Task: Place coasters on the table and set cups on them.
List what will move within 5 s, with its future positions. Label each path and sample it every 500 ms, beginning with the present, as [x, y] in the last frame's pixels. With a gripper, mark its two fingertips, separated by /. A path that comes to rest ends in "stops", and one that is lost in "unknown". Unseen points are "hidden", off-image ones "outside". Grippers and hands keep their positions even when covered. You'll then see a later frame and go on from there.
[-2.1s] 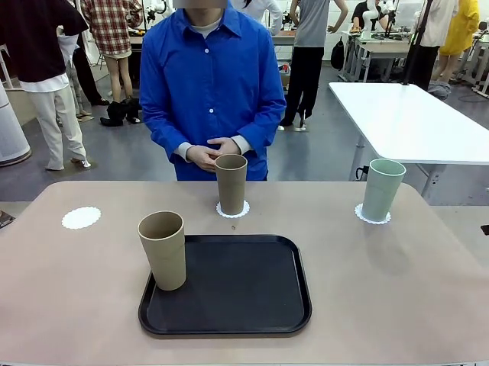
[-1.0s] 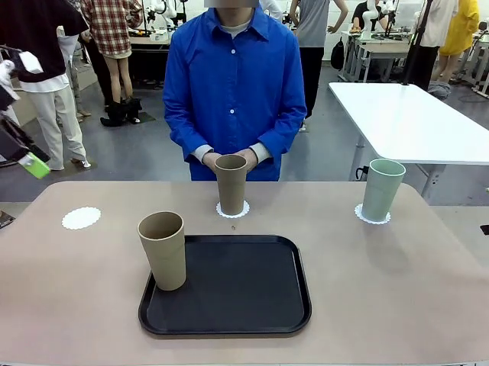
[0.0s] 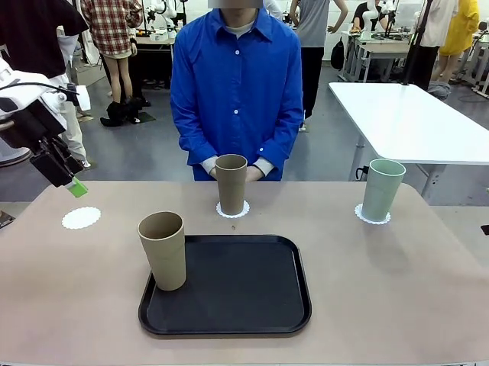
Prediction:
robot's left gripper: [82, 194]/[80, 173] [105, 209]/[104, 186] [113, 221]/[123, 198] [116, 234]/[129, 212] [115, 234]/[129, 213] [117, 229]/[134, 207] [126, 239]/[143, 216] [129, 249]/[148, 223] [136, 256]/[155, 230] [142, 262]/[161, 236] [150, 267]/[170, 241]

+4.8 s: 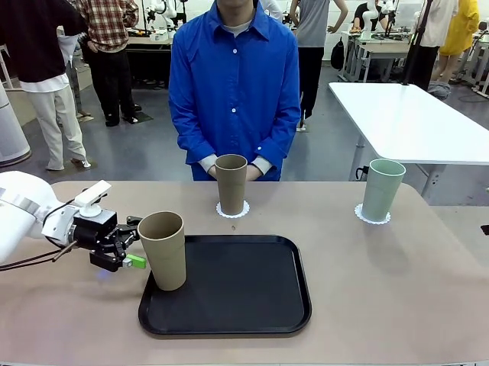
tan plastic cup: [164, 250] [165, 249] [167, 248] [161, 234] [147, 198] [132, 163] [127, 161] [124, 168] [84, 158] [54, 154] [55, 157]
robot's left gripper: [147, 265]/[166, 239] [154, 269]/[175, 243] [165, 264]/[176, 249] [160, 266]/[177, 244] [133, 195]/[149, 173] [124, 178]/[141, 156] [122, 184]/[133, 169] [123, 184]/[133, 169] [89, 170]/[93, 157] [57, 166]/[54, 157] [58, 167]/[55, 159]

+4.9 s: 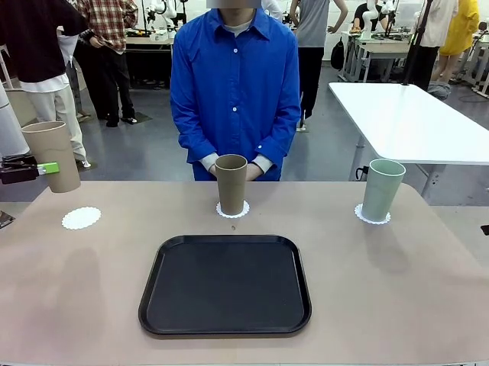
tan plastic cup: [53, 156] [60, 163] [65, 171] [68, 182] [70, 191] [71, 193] stops
robot's left gripper: [58, 167]/[55, 158] [62, 172]/[61, 162] [69, 184]/[68, 172] [72, 195]/[71, 183] [71, 203]/[72, 191] [73, 205]/[75, 192] [71, 207]/[75, 193] [69, 207]/[73, 191] [68, 208]/[73, 192] [68, 209]/[73, 193] [65, 211]/[72, 195]

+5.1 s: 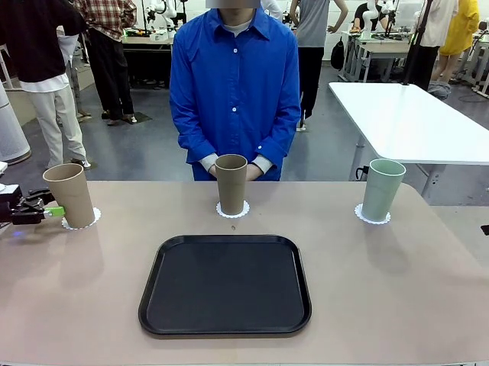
robot's left gripper: [64, 211]/[71, 195] [60, 211]/[68, 196] [51, 214]/[59, 199] [10, 212]/[6, 200] outside outside [11, 170]/outside [19, 177]/[6, 163] [19, 177]/[6, 163] [3, 221]/outside outside

